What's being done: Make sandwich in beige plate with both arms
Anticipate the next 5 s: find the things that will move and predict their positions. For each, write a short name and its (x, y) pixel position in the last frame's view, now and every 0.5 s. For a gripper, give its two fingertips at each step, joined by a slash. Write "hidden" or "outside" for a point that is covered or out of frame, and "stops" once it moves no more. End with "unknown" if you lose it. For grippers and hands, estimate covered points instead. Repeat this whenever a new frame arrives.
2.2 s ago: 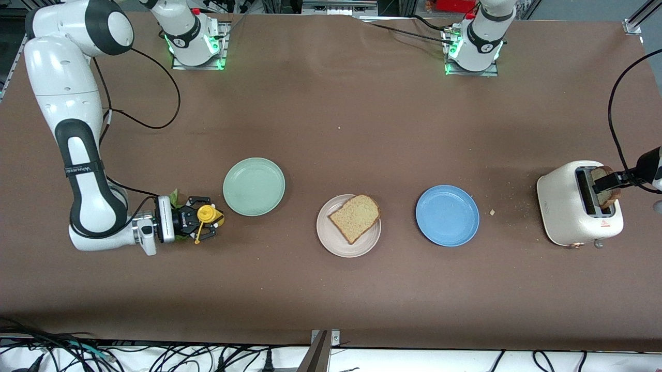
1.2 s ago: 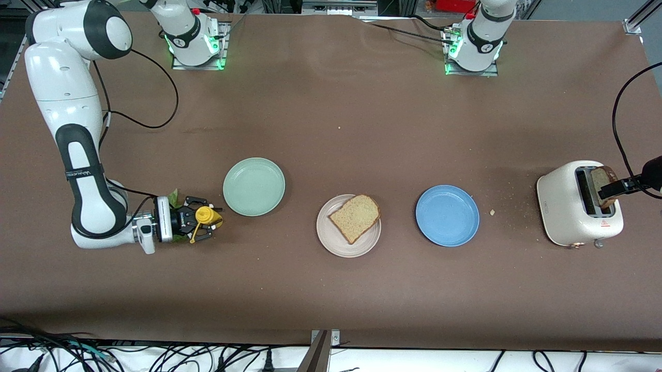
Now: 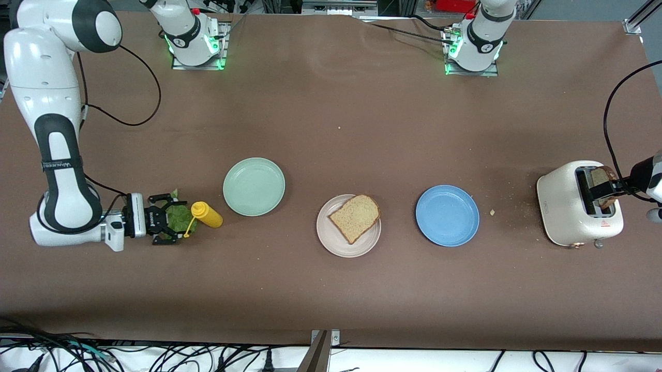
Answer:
green lettuce leaf: (177, 218) (177, 218) (177, 218) (173, 217) (167, 215) (148, 198) (159, 185) (252, 186) (316, 199) (355, 211) (360, 212)
robot's right gripper: (190, 229)/(186, 203) (163, 233)/(161, 205) (170, 236)/(169, 210) (171, 231)/(170, 221) (166, 220)/(166, 216) (142, 201)/(142, 196) (155, 188)/(155, 182) (245, 181)/(246, 176) (307, 195)/(309, 191) (346, 206)/(349, 202) (350, 206)/(353, 203)

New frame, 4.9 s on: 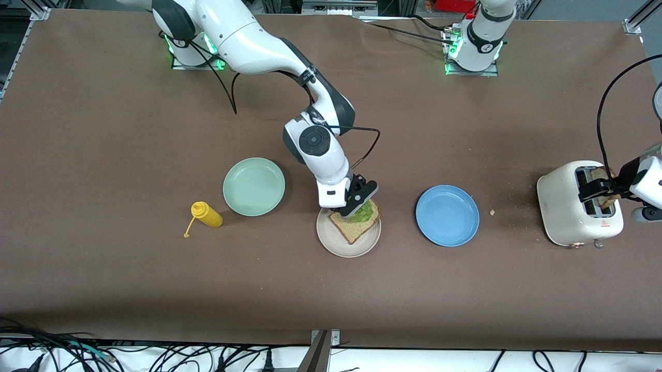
slice of bread: (604, 187) (604, 187) (604, 187) (604, 187) (604, 187) (604, 187) (604, 187) (611, 182) (625, 174) (548, 182) (429, 209)
robot's left gripper: (581, 196)/(619, 192) (581, 196)/(618, 193) (581, 197)/(619, 193) (579, 197)/(616, 193) (591, 195)/(628, 192) (601, 194)/(633, 191) (588, 190)/(608, 189) (601, 182)/(605, 182) (635, 167)/(638, 167) (567, 170)/(570, 170) (424, 207)/(426, 206)
robot's right gripper: (351, 205)/(354, 202) (340, 213)/(354, 199) (334, 216)/(354, 197) (273, 224)/(295, 201) (162, 206)/(190, 185) (89, 154)/(126, 142) (49, 127)/(94, 121) (45, 131)/(91, 126) (41, 130)/(88, 125) (50, 130)/(97, 125) (44, 131)/(91, 126)

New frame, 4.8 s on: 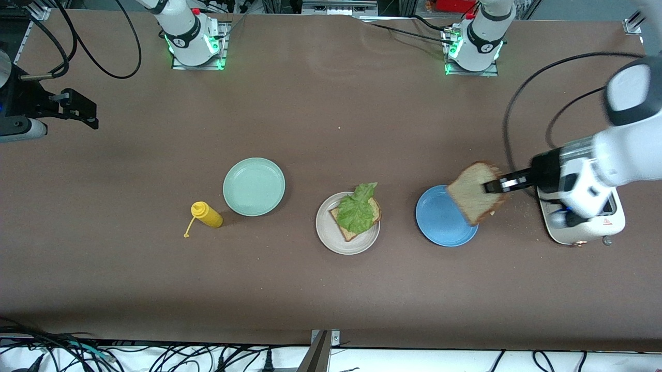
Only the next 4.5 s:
slice of bread: (477, 192) (379, 226) (360, 218) (347, 213) stops
robot's left gripper: (480, 187)/(482, 186) (378, 221)/(380, 220) (350, 207)/(351, 207) (352, 205)/(354, 204) (349, 209)/(360, 205) (354, 209)/(376, 203) (383, 212)/(411, 207) (480, 216)/(511, 208) (560, 213)/(597, 210) (581, 212)/(618, 208)

